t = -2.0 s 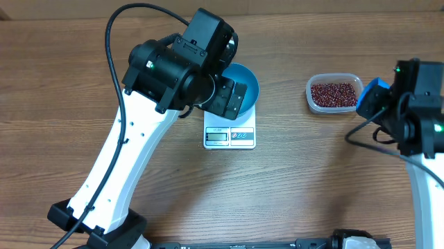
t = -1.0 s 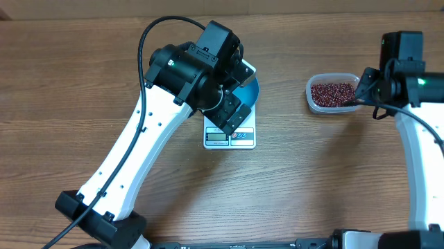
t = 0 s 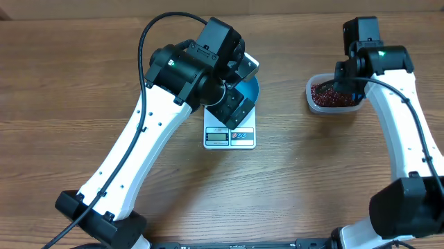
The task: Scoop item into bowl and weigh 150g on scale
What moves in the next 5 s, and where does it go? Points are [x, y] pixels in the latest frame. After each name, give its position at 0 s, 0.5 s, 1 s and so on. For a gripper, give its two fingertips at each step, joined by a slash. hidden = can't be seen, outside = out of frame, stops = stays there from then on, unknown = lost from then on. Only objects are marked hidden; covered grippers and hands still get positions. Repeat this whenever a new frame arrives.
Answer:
blue plastic scoop: [352, 91] [347, 92] [344, 92] [341, 92] [339, 93] stops
robot's left gripper: [214, 90]/[244, 115] [213, 87]/[243, 113] [209, 80]/[239, 106] [209, 79]/[238, 106] [207, 77]/[236, 104] stops
robot's right gripper: [356, 84]/[356, 84] [351, 85]/[351, 85] [343, 85]/[343, 85] [343, 87]/[343, 87] [345, 88]/[345, 88] [338, 93]/[338, 93] [334, 95]/[334, 95] stops

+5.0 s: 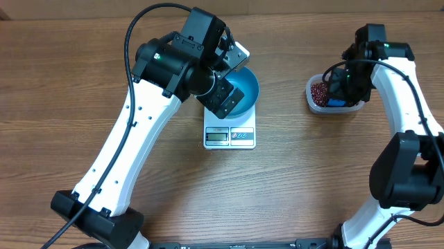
blue plastic scoop: [338, 95] [338, 95] [340, 94] [339, 94] [339, 93] [343, 93] [347, 93] [347, 87] stops
robot's left gripper: [206, 77]/[235, 103] [206, 77]/[235, 103] [206, 77]/[235, 103] [207, 78]/[236, 104] [209, 78]/[238, 105] [209, 79]/[238, 105] [209, 79]/[238, 105] [209, 78]/[238, 104] [214, 81]/[242, 106] [238, 104]/[238, 105] [244, 108]/[244, 108]
robot's right gripper: [332, 97]/[332, 97] [331, 98]/[331, 98] [340, 101]/[340, 101] [337, 104]/[337, 104] [334, 103]/[334, 103] [345, 103]/[345, 103] [351, 104]/[351, 104] [350, 96]/[350, 96] stops

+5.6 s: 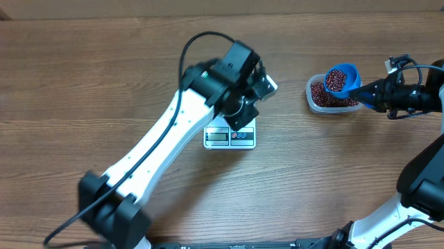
robot's left gripper: [245, 114]/[245, 114] [238, 136]/[238, 137] [238, 138]/[238, 138] [239, 136]/[240, 136] [236, 135]/[236, 135] stops

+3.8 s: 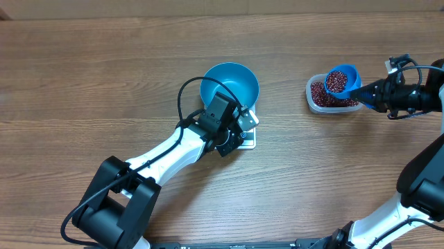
robot's left gripper: [235, 135]/[235, 135] [235, 135]/[235, 135] [235, 136]/[235, 136] [235, 135]/[236, 135] [235, 135]/[235, 135] [235, 135]/[235, 135] [235, 135]/[235, 135] [236, 135]/[236, 135] [233, 136]/[233, 136] [226, 133]/[229, 138] [214, 125]/[233, 155]

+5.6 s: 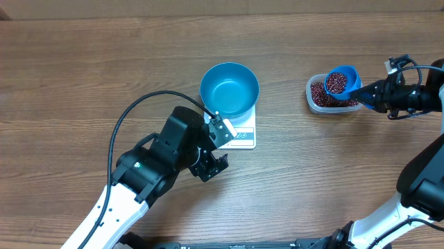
robot's left gripper: [202, 124]/[223, 156] [198, 122]/[221, 155] [179, 117]/[207, 145] [186, 123]/[210, 152] [189, 123]/[210, 153] [191, 118]/[212, 149] [191, 118]/[212, 149] [191, 118]/[212, 149] [192, 116]/[212, 148] stops

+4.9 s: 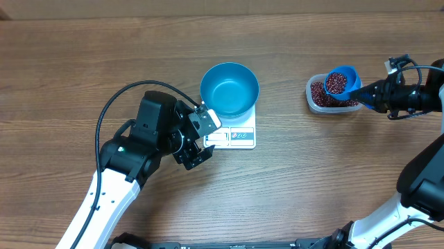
blue plastic scoop: [347, 86] [347, 86] [347, 86] [339, 87] [314, 86] [280, 82] [260, 83] [247, 86] [241, 86] [235, 81] [232, 79]
robot's right gripper: [352, 96]/[352, 96] [352, 96]/[352, 96] [352, 96]/[352, 96] [348, 97]/[348, 97] [315, 92]/[315, 92] [284, 89]/[284, 89] [262, 95]/[262, 95] [251, 98]/[251, 98] [247, 98]/[247, 98] [242, 96]/[242, 96] [244, 95]/[244, 95]

